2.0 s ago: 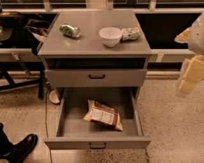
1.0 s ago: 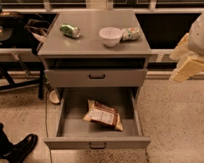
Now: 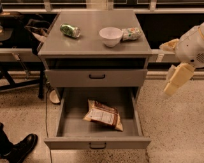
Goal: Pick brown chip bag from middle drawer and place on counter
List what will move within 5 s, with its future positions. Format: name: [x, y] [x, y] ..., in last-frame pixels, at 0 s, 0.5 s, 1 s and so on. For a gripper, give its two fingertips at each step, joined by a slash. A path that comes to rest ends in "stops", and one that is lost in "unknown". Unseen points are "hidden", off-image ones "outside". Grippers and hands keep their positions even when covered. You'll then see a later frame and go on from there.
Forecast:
robot gripper: [164, 96]/[160, 47] [153, 100]/[150, 56] [150, 101]/[147, 59] [141, 104]/[143, 62] [130, 107]/[138, 67] [123, 110]/[135, 72] [123, 110]/[136, 72] [118, 113]/[135, 79] [114, 114]/[130, 85] [112, 117]/[123, 89] [111, 118]/[120, 90]

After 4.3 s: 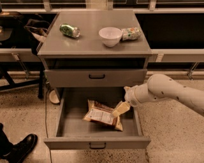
robot gripper: [112, 116]/[125, 88] [111, 118]/[121, 90] [110, 119]/[119, 92] [109, 121]/[119, 95] [107, 123]/[118, 98] [105, 122]/[116, 99] [102, 124]/[114, 102] [101, 125]/[112, 104] [100, 125]/[111, 106] [99, 123]/[109, 109] [99, 121]/[106, 112]

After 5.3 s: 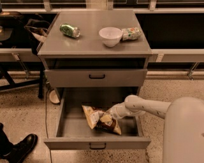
brown chip bag: [101, 119] [102, 118] [104, 115] [108, 109] [111, 105] [112, 102] [111, 96] [107, 88] [102, 79] [99, 73] [96, 67]
robot gripper: [100, 120]/[104, 114] [101, 119]/[105, 113] [103, 116]/[107, 110] [108, 111]/[112, 105] [111, 108]/[115, 101] [112, 104]/[117, 97] [111, 100]/[116, 93] [108, 91]/[113, 83] [104, 82]/[110, 73] [101, 76]/[107, 67] [98, 70]/[105, 61]

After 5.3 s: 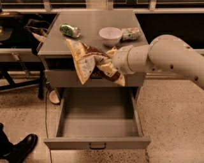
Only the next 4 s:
brown chip bag: [94, 63] [88, 60] [82, 54] [77, 46] [75, 42] [74, 40] [74, 40] [74, 38] [73, 35]
robot gripper: [97, 66]/[104, 57] [91, 64]/[98, 55] [85, 58]/[92, 48] [80, 50]/[87, 40] [78, 46]/[85, 37] [76, 44]/[84, 35] [76, 43]/[83, 34] [74, 41]/[81, 33] [73, 37]/[79, 30]

